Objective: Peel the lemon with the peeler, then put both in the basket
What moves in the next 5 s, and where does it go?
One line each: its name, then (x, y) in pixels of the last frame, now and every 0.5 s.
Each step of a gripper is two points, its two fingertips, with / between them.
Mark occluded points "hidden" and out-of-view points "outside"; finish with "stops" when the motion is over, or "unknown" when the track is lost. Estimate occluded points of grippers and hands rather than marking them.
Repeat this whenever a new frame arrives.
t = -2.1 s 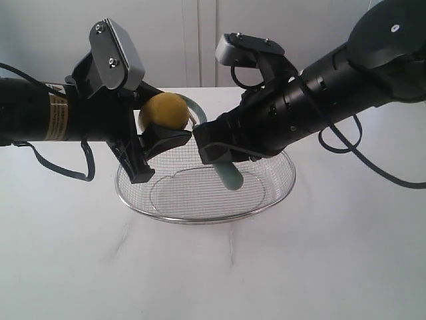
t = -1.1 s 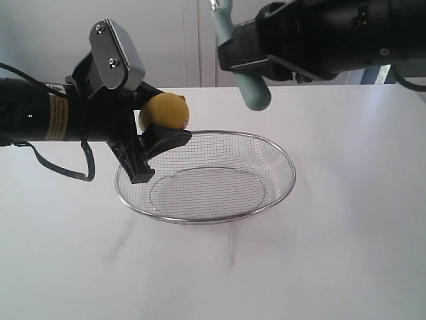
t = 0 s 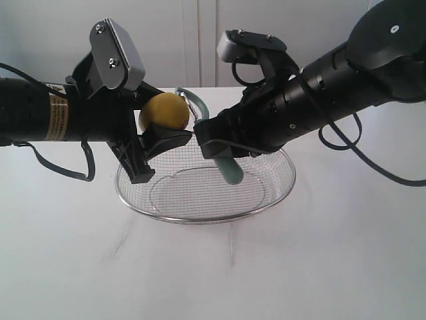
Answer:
yellow lemon: (164, 115) (164, 115) (164, 115) (164, 115) (164, 115) (164, 115) (150, 111) (125, 79) (112, 64) stops
teal peeler: (212, 136) (209, 136) (218, 106) (241, 36) (249, 29) (257, 111) (245, 143) (241, 157) (238, 170) (238, 175) (233, 180)
robot's left gripper: (171, 105)/(191, 140) (171, 105)/(191, 140) (170, 104)/(191, 140) (170, 104)/(191, 140) (170, 104)/(191, 140) (170, 104)/(191, 140) (152, 101)/(176, 134) (118, 64)/(151, 94) (108, 51)/(143, 82) stops
robot's right gripper: (204, 151)/(219, 149) (199, 153)/(214, 151) (200, 140)/(216, 138) (224, 52)/(243, 50) (233, 38)/(253, 35) (252, 127)/(267, 119) (242, 159)/(254, 151) (236, 165)/(248, 156) (237, 184)/(247, 176) (236, 190)/(247, 181) (229, 188)/(253, 169)

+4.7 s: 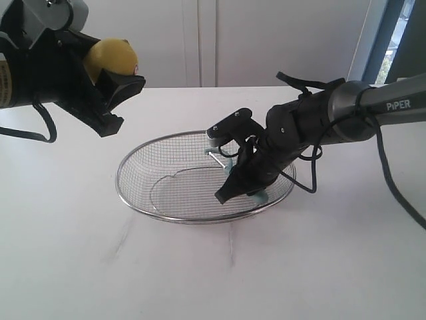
yellow lemon: (111, 63) (111, 63) (111, 63) (114, 68) (115, 73) (130, 74) (140, 105) (150, 131) (160, 151) (166, 167) (167, 175)
teal peeler: (238, 175) (230, 183) stops
robot's left gripper: (108, 51)/(143, 82) (108, 51)/(143, 82) (108, 51)/(143, 82) (113, 53)/(148, 84) (113, 73)/(150, 89) (72, 49)/(107, 73) (96, 121)/(122, 148) (141, 139)/(165, 163) (159, 151)/(185, 170) (160, 169)/(185, 188) (159, 171)/(184, 190)
robot's right gripper: (236, 190)/(247, 181) (226, 169)/(254, 149) (245, 118)/(275, 98) (297, 119)/(298, 119) (300, 122)/(300, 122) stops

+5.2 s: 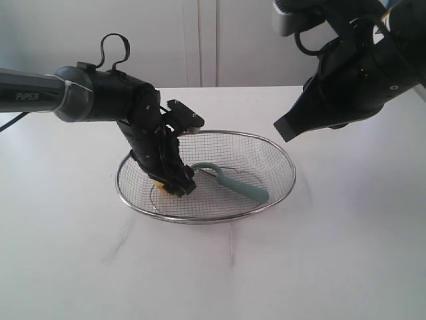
robot's left gripper: (156, 169)/(187, 192) (151, 139)/(185, 161) (131, 97)/(142, 103) (33, 94)/(36, 95) (9, 92)/(12, 93) (7, 90)/(10, 91) outside outside outside outside outside
robot's right gripper: (300, 122)/(300, 122) (300, 122)/(300, 122) (335, 101)/(335, 101) (374, 71)/(374, 71) (373, 65)/(373, 65) stops

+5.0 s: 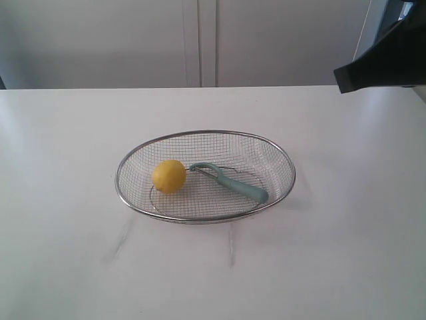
robot's right gripper: (374, 63)/(374, 63) (374, 63)/(374, 63) (395, 43)/(395, 43) outside outside outside outside outside outside outside outside

